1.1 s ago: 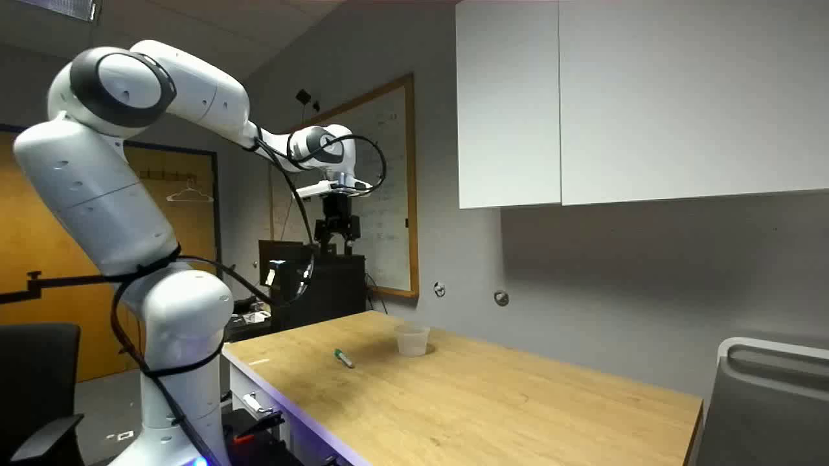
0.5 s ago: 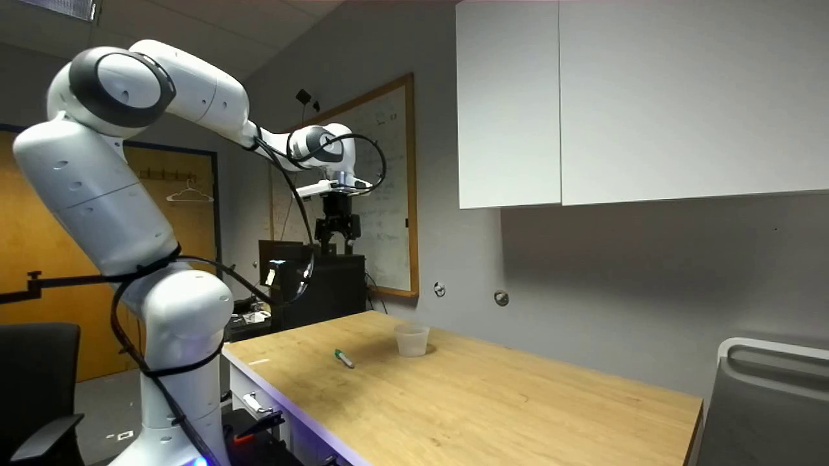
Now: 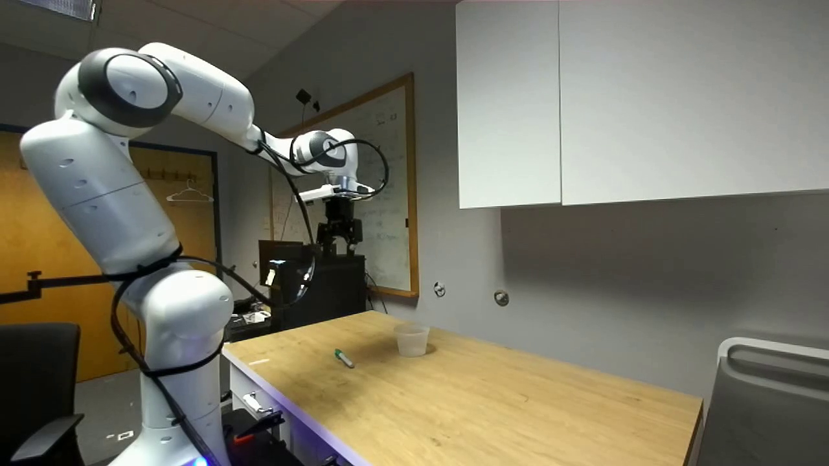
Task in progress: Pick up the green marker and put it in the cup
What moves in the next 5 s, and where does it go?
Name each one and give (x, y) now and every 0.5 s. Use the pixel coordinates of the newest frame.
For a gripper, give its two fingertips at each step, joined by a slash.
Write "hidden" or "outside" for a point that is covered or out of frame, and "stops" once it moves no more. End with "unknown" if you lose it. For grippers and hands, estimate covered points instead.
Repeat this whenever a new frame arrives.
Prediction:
green marker: (343, 359) (343, 359) (343, 359) (343, 359) (343, 359) (343, 359) (343, 359) (345, 358) (353, 357) (360, 354) (359, 320)
gripper: (351, 257)/(328, 259) (360, 273)/(336, 274) (366, 291)/(338, 292) (367, 305)/(338, 305) (364, 323)/(335, 320) (359, 344)/(330, 340) (358, 356)/(330, 353) (359, 360)/(336, 358) (359, 357)/(353, 357) (364, 355)/(358, 354) (362, 326)/(357, 326)

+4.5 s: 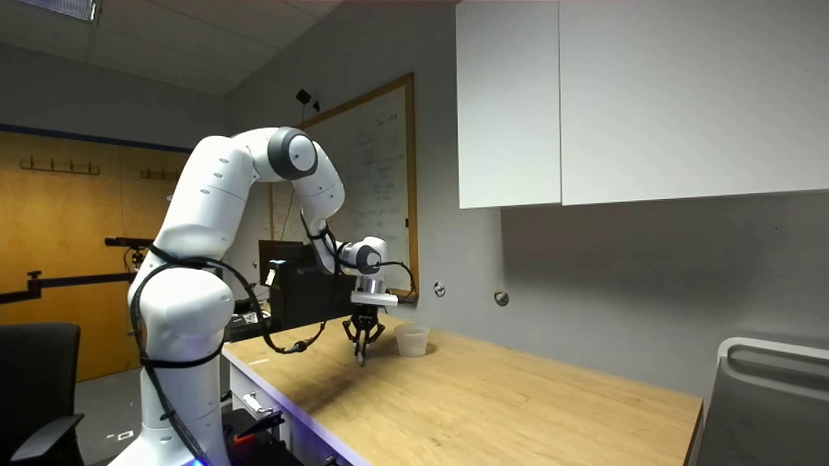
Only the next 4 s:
green marker: (360, 356) (359, 322) (358, 289) (382, 272) (411, 274) (423, 290) (426, 303) (421, 318) (418, 325)
gripper: (363, 355)/(358, 355) (363, 328)/(357, 328) (362, 289)/(357, 290) (386, 268)/(382, 268) (414, 275)/(411, 275) (425, 291)/(421, 290) (428, 302)/(424, 301) (421, 321)/(418, 320) (420, 324)/(413, 321)

